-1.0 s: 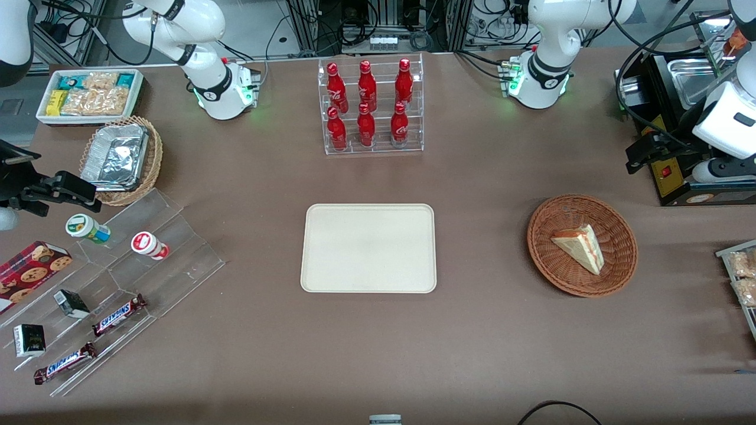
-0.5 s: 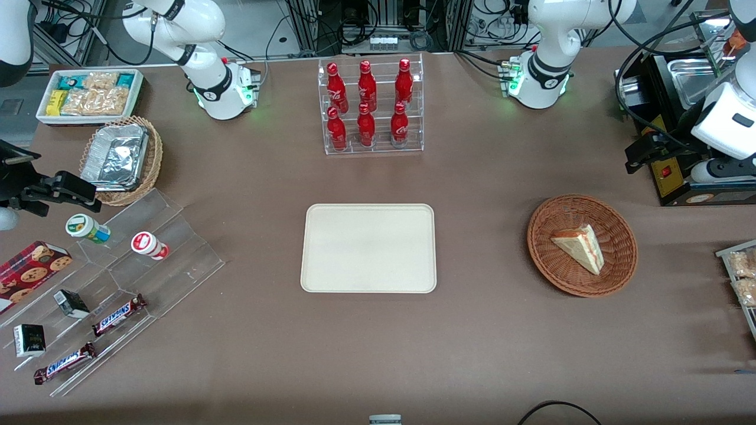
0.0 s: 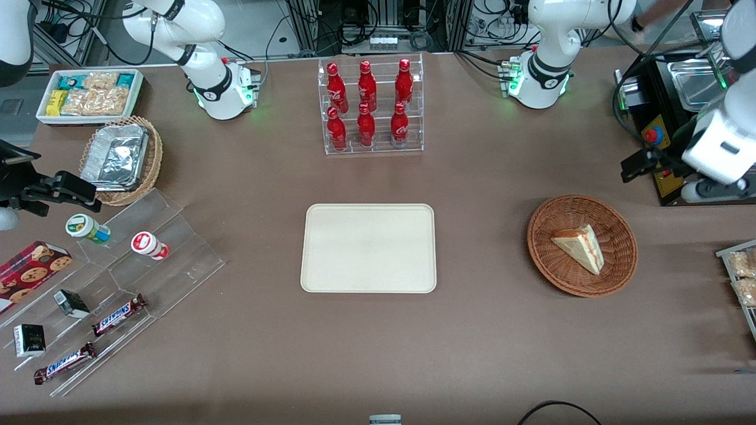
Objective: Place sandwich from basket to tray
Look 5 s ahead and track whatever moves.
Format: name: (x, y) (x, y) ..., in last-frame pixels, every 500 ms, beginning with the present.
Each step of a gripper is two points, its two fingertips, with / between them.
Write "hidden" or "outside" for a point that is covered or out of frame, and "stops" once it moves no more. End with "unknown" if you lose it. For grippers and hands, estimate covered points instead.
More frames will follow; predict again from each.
triangular sandwich: (580, 248) (580, 248) (580, 248) (580, 248) (581, 249) (582, 250) (565, 252) (510, 253) (461, 255) (424, 254) (408, 253)
gripper: (625, 179)/(671, 173) (606, 223)/(643, 210) (592, 247)/(617, 225) (575, 253)/(594, 230) (572, 254)/(589, 232) (574, 250)/(582, 240) (564, 249)/(571, 241) (505, 244)/(512, 240) (451, 246)/(460, 243) (420, 244)/(429, 243) (407, 245)/(415, 244)

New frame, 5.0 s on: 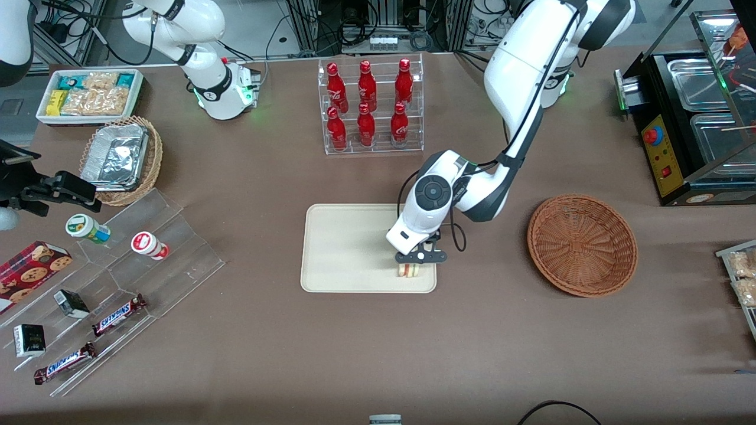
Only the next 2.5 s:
gripper: (406, 244)/(415, 244) (399, 244)/(412, 244) (393, 244)/(417, 244) (391, 243)/(423, 242) (458, 231)/(496, 226) (541, 216)/(585, 211)

